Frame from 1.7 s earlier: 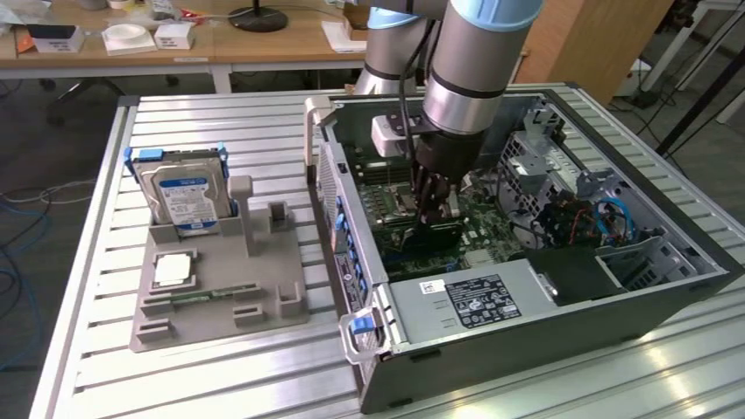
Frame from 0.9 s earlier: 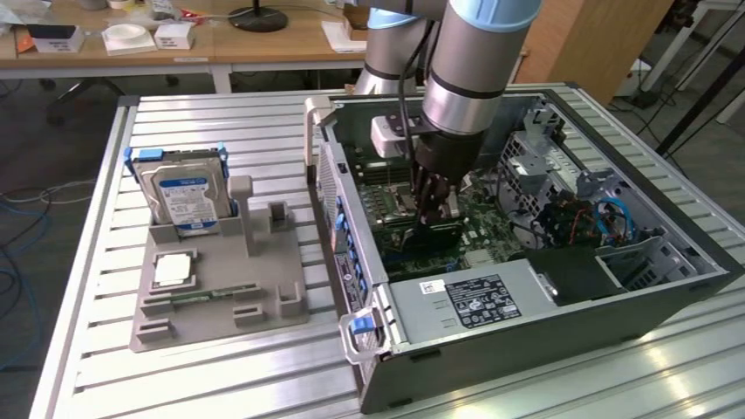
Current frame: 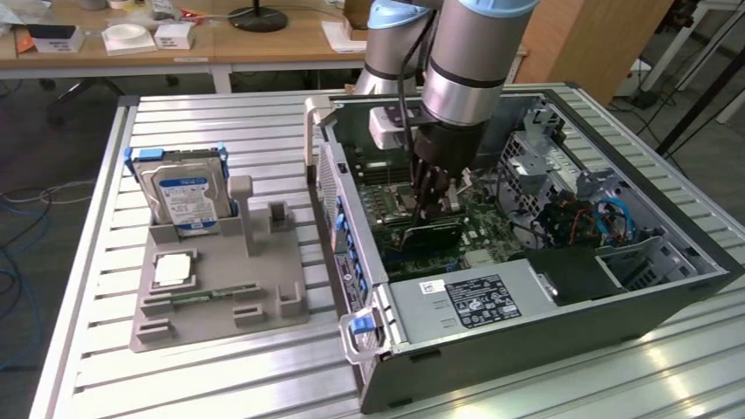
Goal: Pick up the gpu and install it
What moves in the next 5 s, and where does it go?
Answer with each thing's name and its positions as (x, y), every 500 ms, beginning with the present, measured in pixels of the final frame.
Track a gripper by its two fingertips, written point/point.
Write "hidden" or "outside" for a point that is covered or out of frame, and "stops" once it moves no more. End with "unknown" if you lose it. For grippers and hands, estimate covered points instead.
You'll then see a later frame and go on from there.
gripper: (420, 223)/(420, 223) (411, 223)/(411, 223) (400, 224)/(400, 224) (396, 222)/(396, 222) (392, 219)/(392, 219) (388, 217)/(388, 217) (380, 218)/(380, 218) (379, 218)/(379, 218) (377, 216)/(377, 217) (373, 217)/(373, 217) (371, 217)/(371, 217)

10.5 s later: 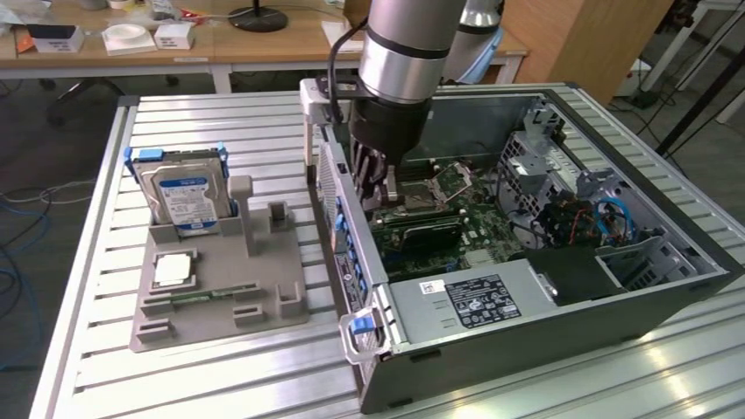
gripper: (360, 220)/(360, 220) (360, 221)/(360, 221) (361, 220)/(361, 221) (367, 220)/(367, 220) (376, 218)/(376, 219) (388, 216)/(388, 217) (399, 216)/(399, 216) (410, 216)/(411, 216) (421, 216)/(421, 216) stops

